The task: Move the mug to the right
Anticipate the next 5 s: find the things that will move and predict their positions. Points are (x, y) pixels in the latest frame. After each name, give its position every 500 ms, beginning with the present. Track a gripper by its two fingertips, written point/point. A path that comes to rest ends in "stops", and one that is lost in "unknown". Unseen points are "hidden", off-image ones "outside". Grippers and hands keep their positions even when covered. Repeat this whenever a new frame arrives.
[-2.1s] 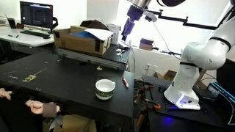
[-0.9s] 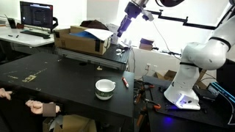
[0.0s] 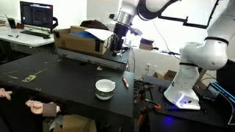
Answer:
gripper: (111, 51)/(113, 56) (110, 59)/(114, 65) (109, 64)/(113, 70) (103, 66)/(108, 72) (99, 66)/(104, 72) (99, 66)/(104, 72) (97, 65)/(102, 72) (98, 68)/(102, 74) (97, 72)/(102, 77) (97, 77)/(102, 82) (97, 80)/(103, 85)

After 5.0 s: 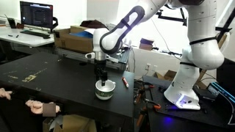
white and green mug: (105, 89) (104, 89) (102, 87) (100, 85) (97, 82) (97, 78) (97, 73) (99, 71) stops
gripper: (97, 80)/(103, 85) (98, 84)/(100, 86) (98, 84)/(98, 84) (96, 81)/(97, 82) (94, 77)/(95, 78) (95, 72)/(95, 72) (97, 69)/(97, 69) (100, 68)/(100, 68) (103, 68)/(103, 68) (104, 67)/(103, 68) (104, 63)/(100, 65)

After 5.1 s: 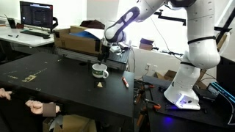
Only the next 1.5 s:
gripper: (105, 62)/(100, 64) (103, 56)/(98, 59) (101, 53)/(97, 57) (100, 54)/(97, 58)

